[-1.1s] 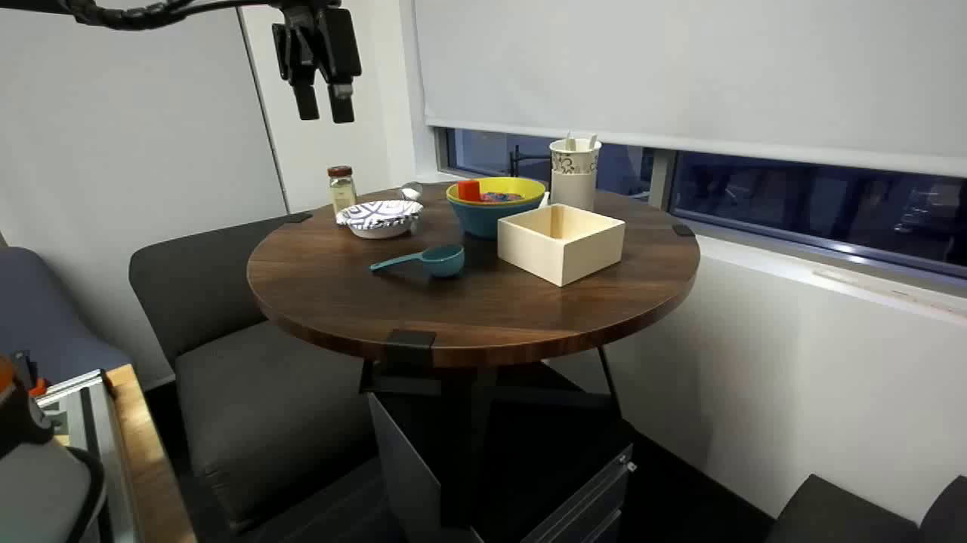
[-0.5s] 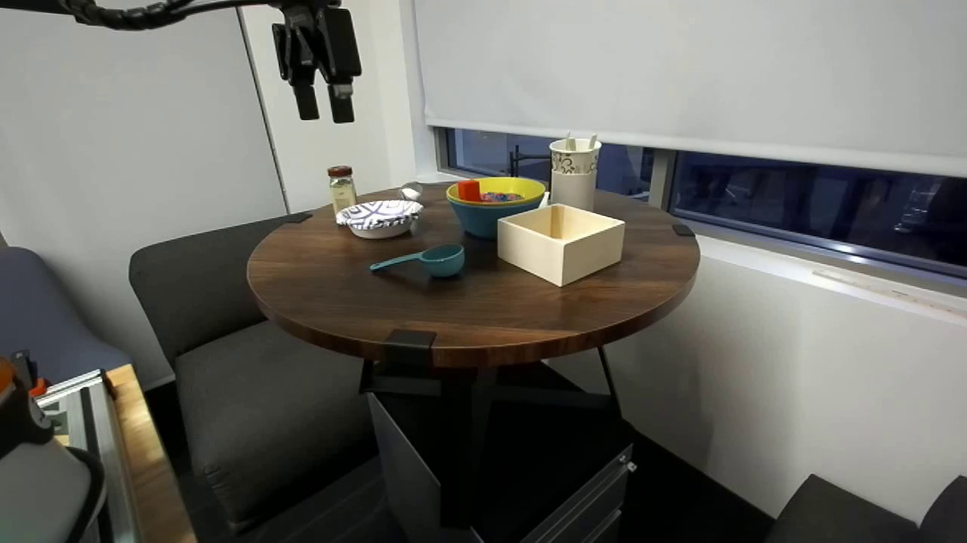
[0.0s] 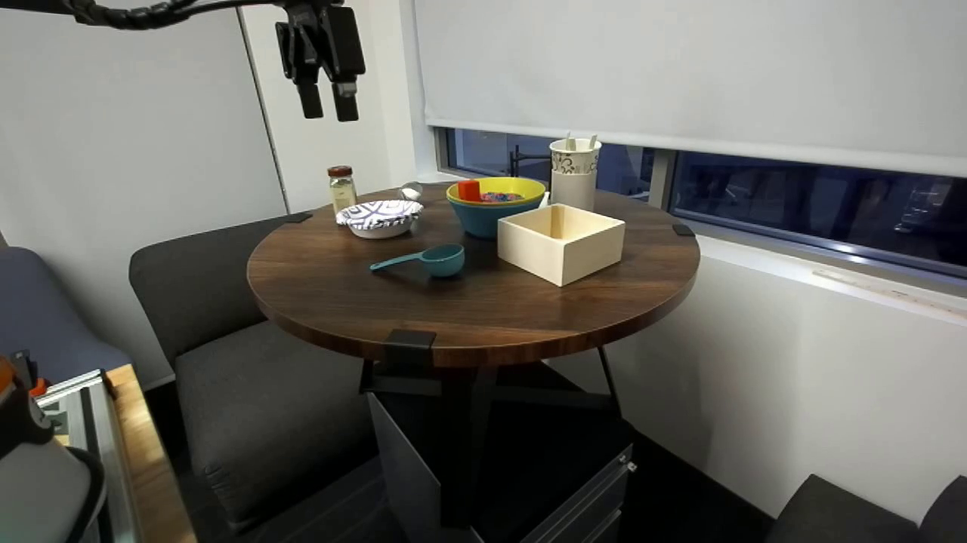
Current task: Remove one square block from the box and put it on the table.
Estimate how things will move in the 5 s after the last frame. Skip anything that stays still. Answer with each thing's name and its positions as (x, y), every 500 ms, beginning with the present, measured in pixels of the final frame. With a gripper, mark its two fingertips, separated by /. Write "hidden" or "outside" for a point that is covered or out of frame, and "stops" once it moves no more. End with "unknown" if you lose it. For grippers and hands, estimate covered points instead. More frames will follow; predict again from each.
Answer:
gripper: (349, 121)/(316, 119) (429, 130)/(391, 125) (534, 146)/(487, 139) (569, 186)/(526, 175) (587, 204)/(543, 192) (595, 207)/(551, 195) (595, 229)/(554, 215) (594, 242)/(558, 228) (593, 246)/(563, 234) (585, 245)/(571, 239) (588, 235)/(574, 229)

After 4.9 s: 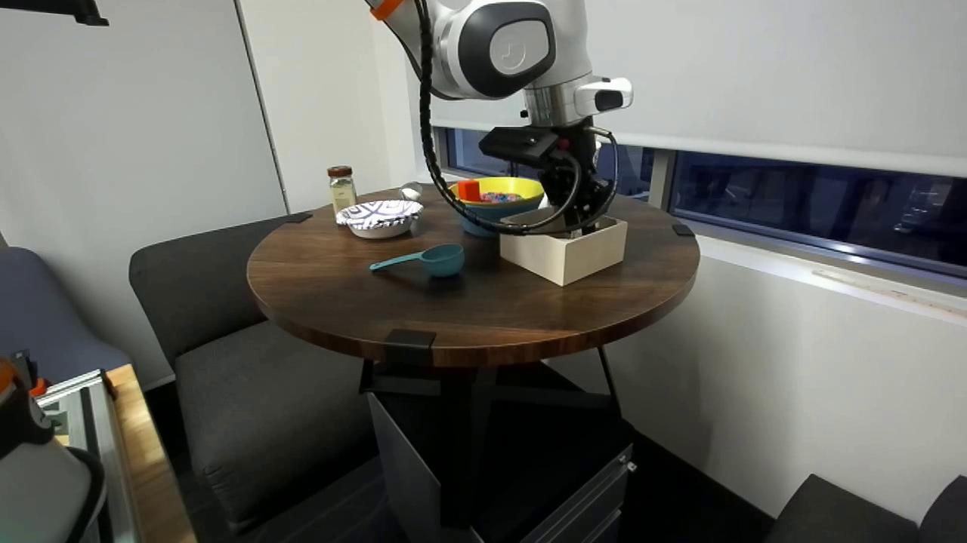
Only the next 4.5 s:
small wooden cube block: (576, 238) (564, 206) (479, 198) (429, 202) (378, 206) (383, 213) (391, 225) (402, 235) (406, 239) (406, 243)
gripper: (588, 238)/(573, 233) (569, 206)/(554, 201) (485, 199)/(473, 194) (389, 195)/(377, 187) (376, 209)/(366, 199) (384, 211)/(375, 202) (393, 226)/(384, 218) (407, 237)/(399, 228) (411, 238)/(395, 225) (411, 212)/(385, 195)

